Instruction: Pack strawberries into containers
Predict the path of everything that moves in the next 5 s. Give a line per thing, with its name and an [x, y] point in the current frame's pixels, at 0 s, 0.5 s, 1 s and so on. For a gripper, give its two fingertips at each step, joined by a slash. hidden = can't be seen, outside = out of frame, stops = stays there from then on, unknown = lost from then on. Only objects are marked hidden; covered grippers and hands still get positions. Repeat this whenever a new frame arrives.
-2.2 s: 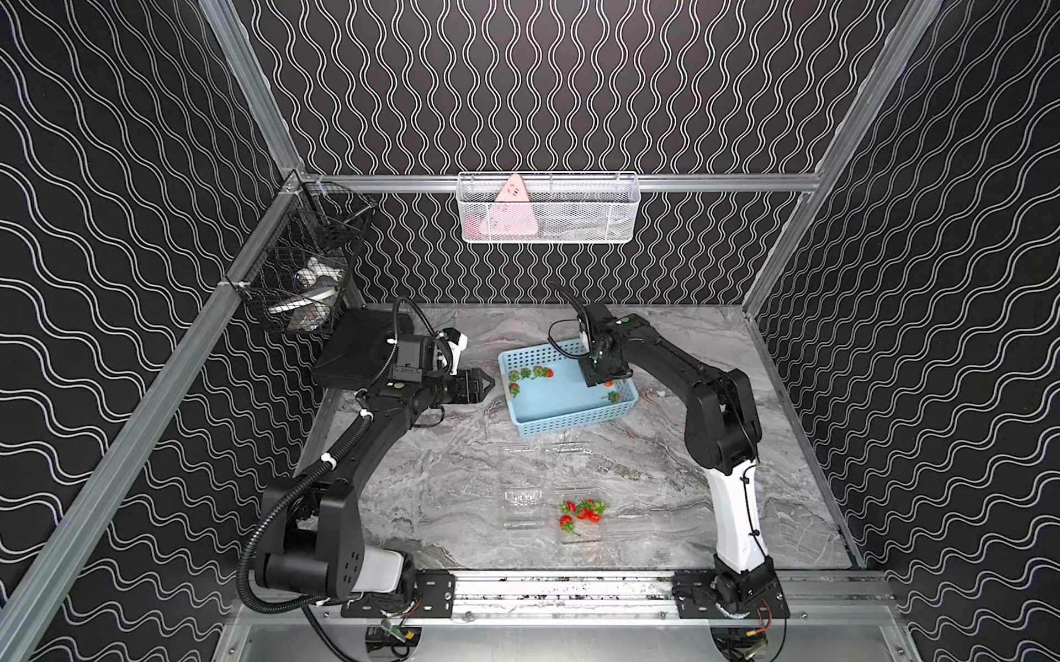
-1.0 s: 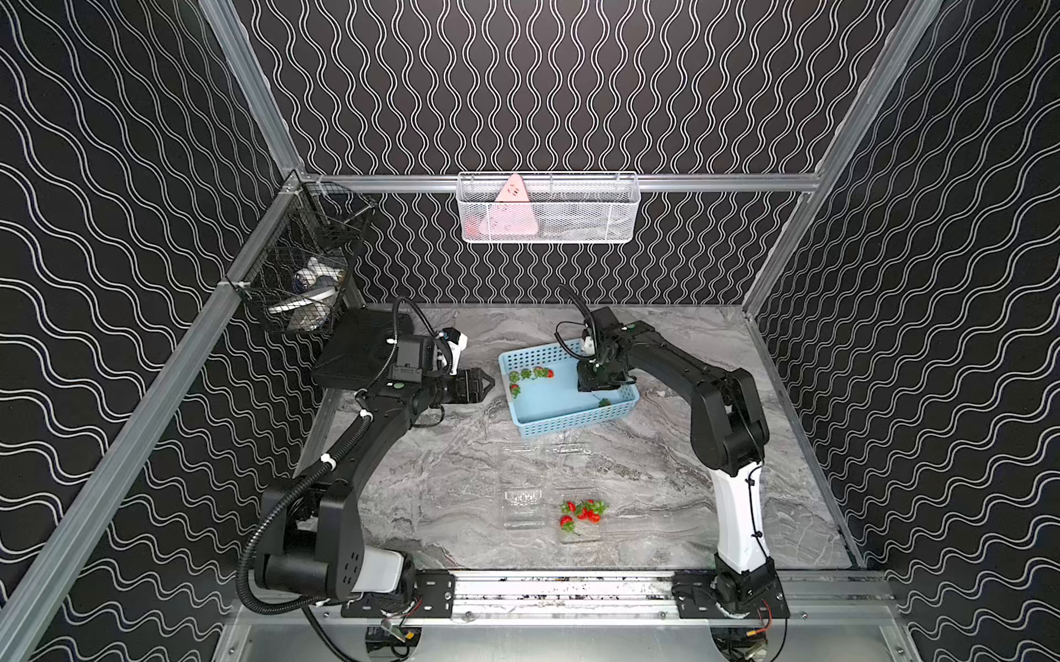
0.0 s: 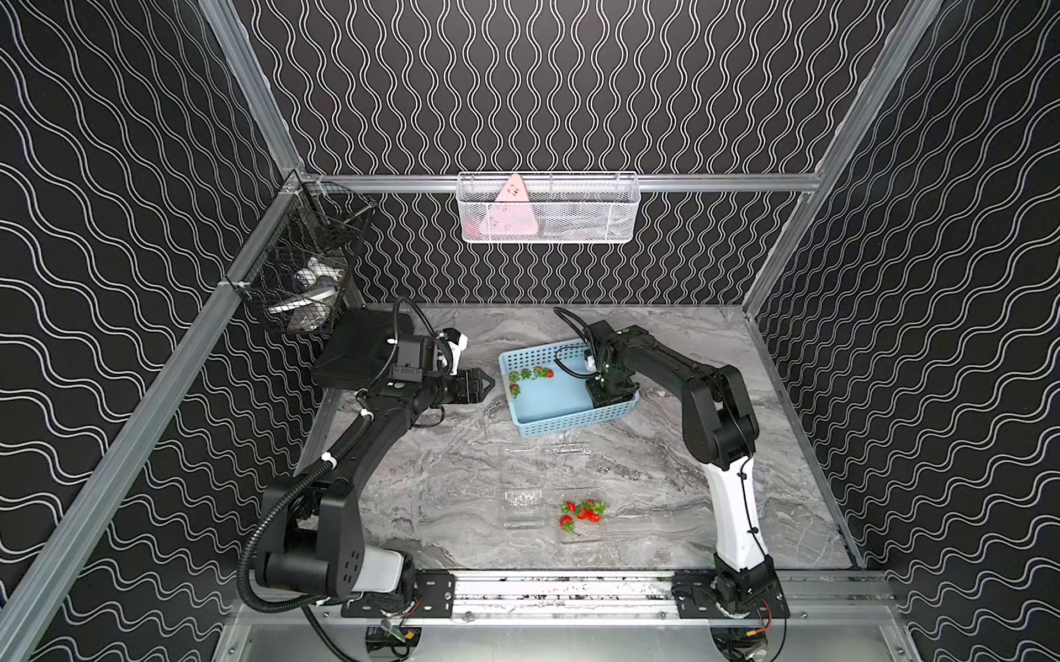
robot's left gripper: [471, 383]/[494, 383] [471, 383]/[494, 383] [471, 383]/[494, 383] [470, 382]/[493, 381] [470, 380]/[494, 381] [476, 408]/[500, 411] [472, 427]/[497, 428] [475, 427]/[500, 428] [494, 435]/[516, 438] [524, 457]/[545, 465] [547, 448]/[567, 456]
robot's right gripper: [596, 409]/[612, 404] [602, 405]/[608, 403] [601, 372]/[607, 371] [587, 453]/[594, 450] [581, 522]/[597, 511] [592, 464]/[611, 460] [579, 457]/[596, 454] [582, 454]/[589, 453] [585, 459]/[591, 457] stops

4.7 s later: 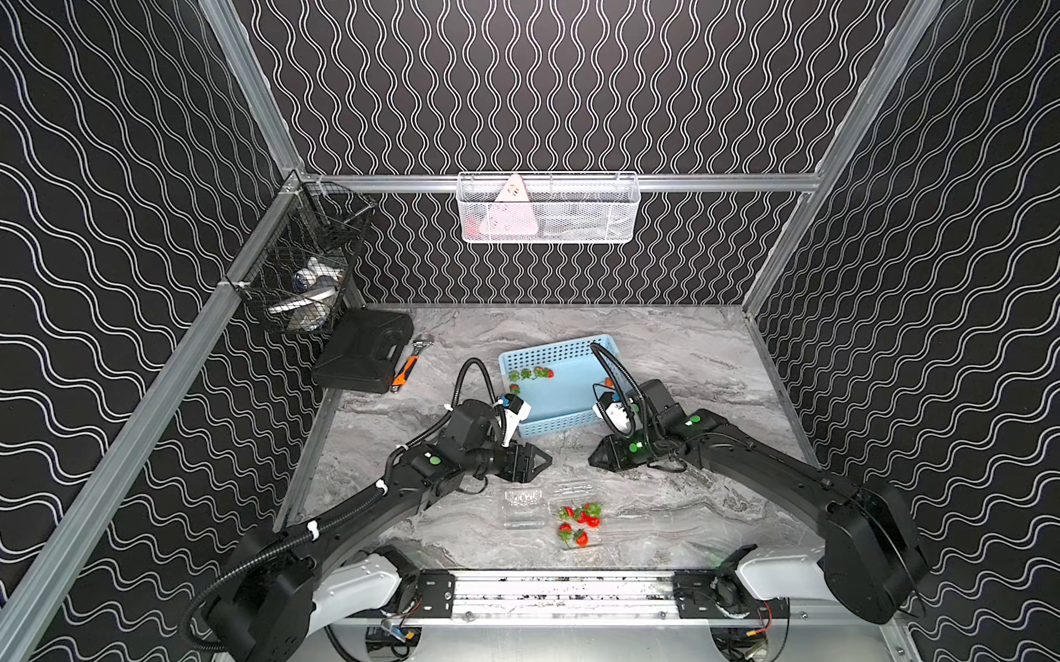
red strawberry: [581, 538] [584, 539] [586, 540] [588, 541] [588, 541] [588, 541] [588, 541] [596, 533] [604, 522] stops
robot's left gripper: [530, 454]/[551, 461] [553, 451]/[573, 460] [567, 464]/[586, 475] [574, 474]/[593, 489] [565, 463]/[585, 477] [526, 443]/[546, 448] [511, 433]/[532, 434] [511, 428]/[532, 429] [513, 433]/[533, 433] [521, 452]/[541, 453] [525, 465]/[546, 466]
robot's right gripper: [589, 462]/[595, 461] [589, 463]/[595, 461] [592, 464]/[601, 462] [602, 459]/[616, 459] [620, 487]/[635, 491] [613, 518]/[631, 520] [602, 522]/[617, 521] [601, 512]/[610, 510] [604, 483]/[612, 482] [606, 466]/[622, 465] [613, 481]/[630, 481]

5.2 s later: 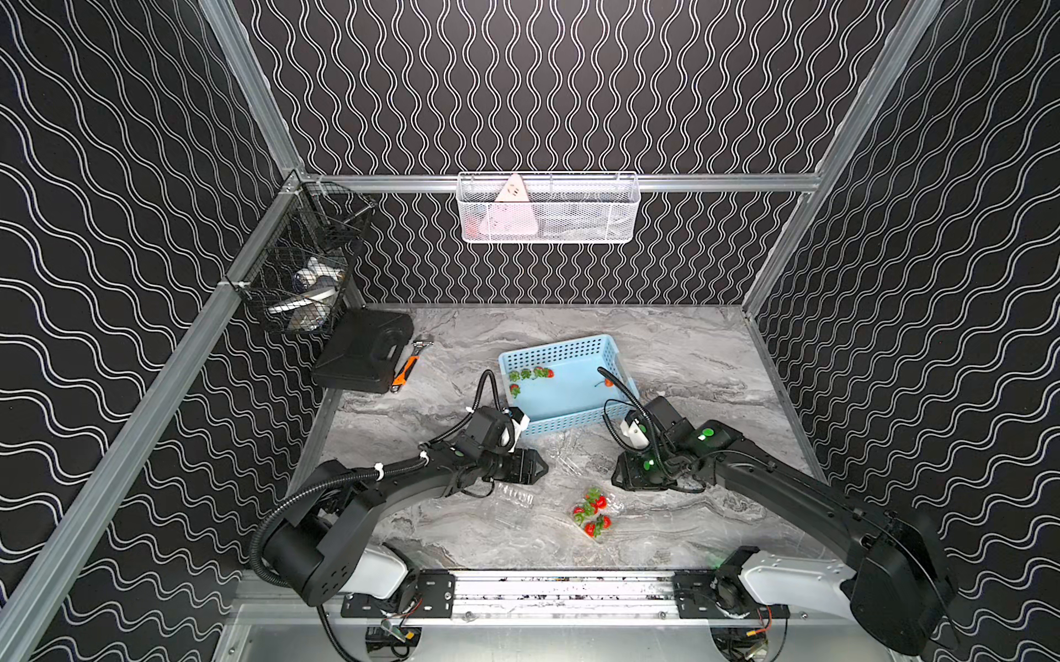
clear clamshell with several strawberries: [583, 493] [586, 496] [589, 499] [590, 500] [590, 500] [592, 503] [597, 509] [612, 524] [630, 538] stops
red strawberry: [603, 521] [607, 524] [610, 527] [611, 528] [611, 528] [614, 529] [616, 531] [624, 538] [640, 554] stops
robot's left gripper: [525, 467]/[547, 470] [541, 466]/[562, 470] [541, 462]/[562, 467] [532, 455]/[555, 460] [545, 467]/[566, 473] [552, 463]/[572, 470] [571, 477]/[590, 486] [598, 501]/[617, 514] [606, 504]/[625, 520] stops
robot's right gripper: [613, 482]/[630, 482] [618, 497]/[635, 499] [621, 501]/[638, 504] [624, 510]/[642, 515] [620, 514]/[638, 519] [617, 513]/[634, 519] [615, 512]/[631, 517] [625, 494]/[644, 503] [655, 508]/[678, 522] [661, 541]/[685, 555] [654, 549]/[669, 559]

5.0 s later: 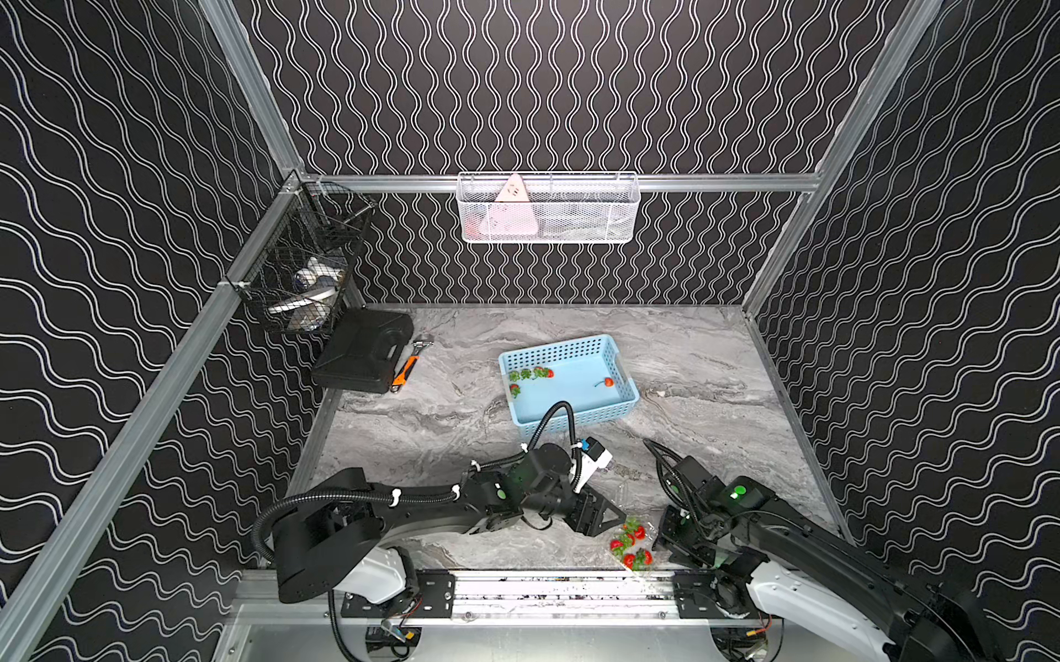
clear clamshell with several strawberries: [633, 540] [621, 536] [596, 500] [593, 496] [590, 490] [589, 484] [584, 478] [583, 477] [583, 477] [595, 468] [631, 447]
red strawberry: [643, 556] [633, 546] hidden hidden hidden hidden hidden [591, 487] hidden hidden [649, 453]
robot's left gripper: [606, 504]/[625, 520] [606, 503]/[625, 519] [605, 504]/[624, 520] [598, 512]/[617, 526] [595, 501]/[614, 514] [594, 503]/[613, 515] [593, 475]/[613, 487] [566, 462]/[586, 471] [475, 406]/[497, 401] [465, 395]/[485, 387] [472, 389]/[492, 381]
robot's right gripper: [653, 549]/[669, 559] [642, 534]/[650, 539] [617, 497]/[624, 502] [626, 476]/[643, 491] [621, 469]/[637, 481] [605, 461]/[619, 471] [601, 458]/[611, 466] [604, 442]/[620, 449] [555, 485]/[568, 483] [567, 484]/[581, 483] [581, 420]/[596, 421]

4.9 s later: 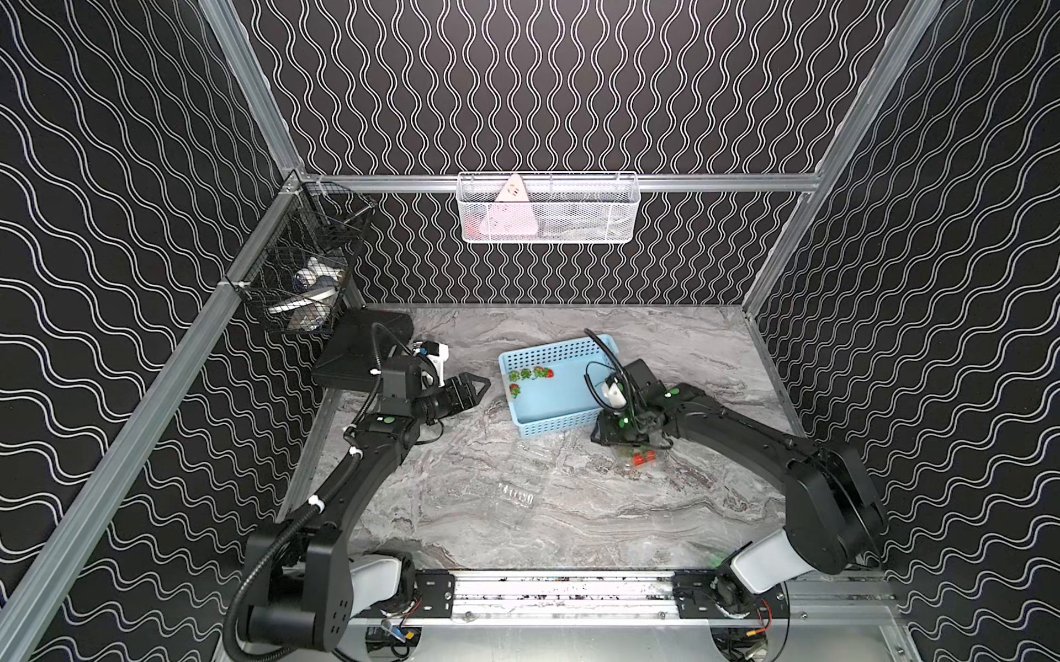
red strawberry: [545, 372] [545, 372] [545, 372] hidden hidden hidden hidden hidden hidden [518, 501] [518, 501]
robot's left gripper: [470, 390]/[489, 382] [488, 382]/[505, 374] [499, 381]/[514, 374] [500, 382]/[515, 376] [501, 381]/[515, 375] [501, 379]/[515, 374] [500, 379]/[515, 374] [493, 378]/[507, 372] [490, 379]/[504, 372] [491, 378]/[505, 372] [500, 383]/[512, 377]
robot's right gripper: [592, 438]/[606, 439] [555, 379]/[572, 377] [545, 374]/[561, 369] [538, 373]/[553, 366] [544, 374]/[553, 369] [550, 367]/[558, 363] [540, 383]/[548, 379] [518, 489]/[526, 484] [507, 515]/[522, 505] [527, 407]/[542, 403] [542, 376]/[558, 373]

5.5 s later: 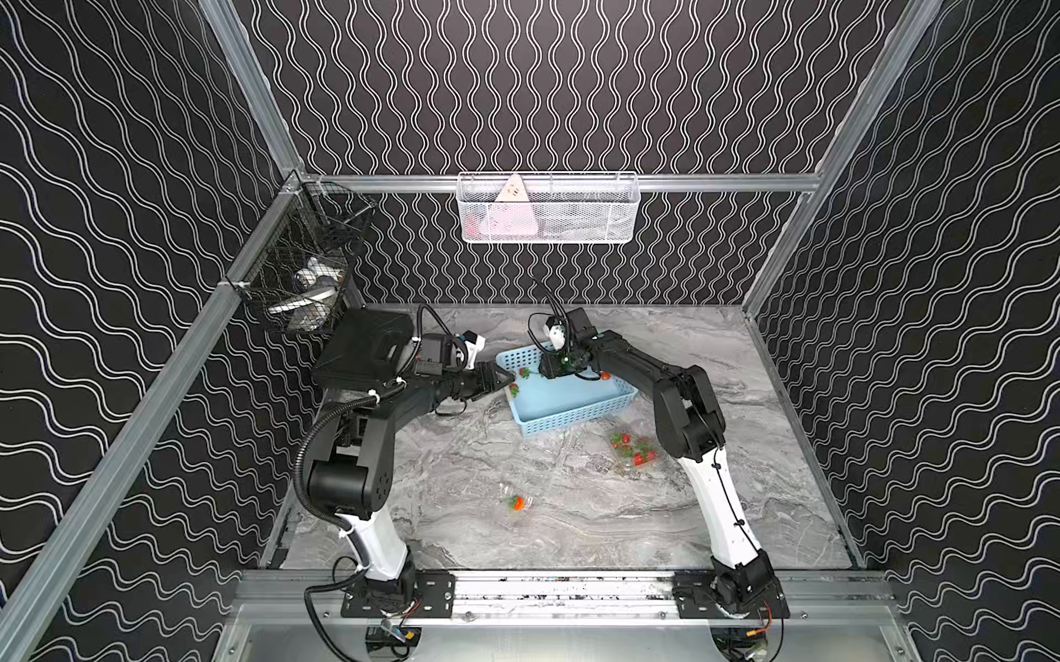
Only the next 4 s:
red strawberry: hidden hidden hidden [555, 381] hidden hidden hidden hidden [535, 430]
robot's right gripper: [539, 370]/[555, 366] [534, 372]/[546, 368] [542, 374]/[548, 372] [548, 364]/[554, 363] [548, 389]/[565, 381] [549, 388]/[564, 379] [550, 380]/[555, 377] [555, 369]/[559, 367] [533, 396]/[538, 393]

